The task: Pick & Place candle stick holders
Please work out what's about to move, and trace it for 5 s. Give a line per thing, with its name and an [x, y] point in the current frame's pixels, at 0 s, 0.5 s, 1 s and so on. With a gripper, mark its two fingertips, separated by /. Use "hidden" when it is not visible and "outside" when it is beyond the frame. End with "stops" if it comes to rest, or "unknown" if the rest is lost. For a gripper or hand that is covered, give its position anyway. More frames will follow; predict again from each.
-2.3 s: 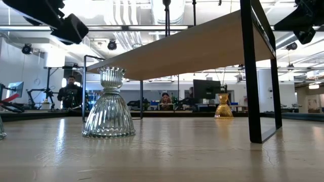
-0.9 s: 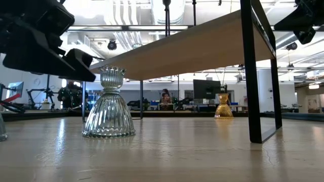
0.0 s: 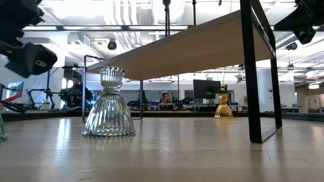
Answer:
pale green ribbed glass candlestick holder: [2, 126] [2, 126] [2, 126] [2, 126] [2, 126] [2, 126] [3, 119] [13, 80] [22, 41] [62, 33] [102, 25]
robot's left gripper: [38, 63]/[7, 48] outside outside outside [7, 62]/outside [13, 60]/outside [21, 64]/outside [26, 61]/outside [54, 17]/[33, 3] outside outside

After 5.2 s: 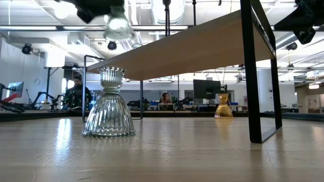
pale green ribbed glass candlestick holder: [118, 22] [123, 31] [128, 41] [130, 47] [130, 49] stops
robot's left gripper: [121, 6]/outside [133, 30]/[136, 26] [132, 39]/[136, 36] [131, 45]/[135, 42] [131, 48]/[135, 45] [131, 49]/[135, 46] [132, 47]/[136, 44] [133, 46]/[137, 43] [133, 47]/[137, 44] [132, 47]/[137, 44] [132, 46]/[139, 41]

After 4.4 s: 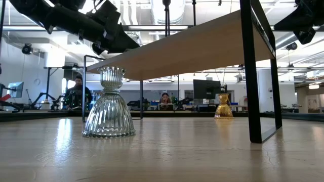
robot's left gripper: [133, 47]/[137, 44] [132, 46]/[139, 41] [130, 45]/[136, 40] [118, 40]/[122, 35] [100, 27]/[88, 13] [98, 47]/[80, 35] [100, 61]/[85, 50] [109, 76]/[97, 69] [117, 79]/[106, 70] [132, 78]/[123, 70] [137, 76]/[135, 73]

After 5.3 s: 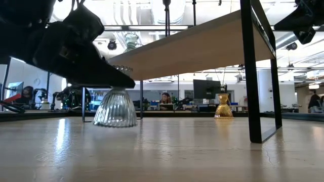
clear ribbed glass candlestick holder: [116, 98] [108, 75] [101, 56] [101, 39] [103, 29] [113, 35] [123, 40] [128, 41] stops
robot's left gripper: [137, 74]/[137, 71] [126, 57]/[127, 53] [113, 42]/[115, 37] [115, 27]/[117, 22] [116, 17]/[118, 11] [123, 24]/[127, 19] [132, 32]/[136, 27] [134, 36]/[138, 31] stops

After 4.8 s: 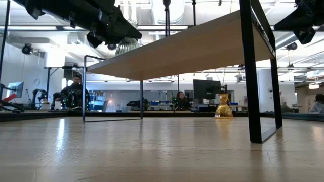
robot's left gripper: [135, 38]/[139, 33] [134, 38]/[139, 33] [134, 38]/[140, 32] [134, 38]/[141, 30] [132, 37]/[139, 30] [129, 34]/[135, 27] [123, 33]/[128, 25] [109, 29]/[113, 20] [90, 13]/[90, 8] [78, 22]/[78, 22] [71, 29]/[71, 29]

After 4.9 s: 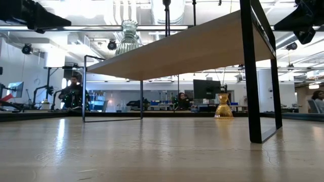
robot's left gripper: [71, 27]/[71, 27] [76, 45]/[76, 45] [76, 50]/[76, 50] [73, 45]/[73, 45] [73, 47]/[73, 47] [75, 46]/[75, 46] [80, 49]/[80, 49] stops
robot's right gripper: [272, 29]/[272, 29] [272, 29]/[272, 29] [272, 29]/[272, 29] [272, 29]/[272, 29] [272, 29]/[272, 29] [272, 29]/[272, 29] [272, 29]/[272, 29] [272, 29]/[272, 29] [272, 29]/[272, 29] [267, 23]/[267, 23] outside

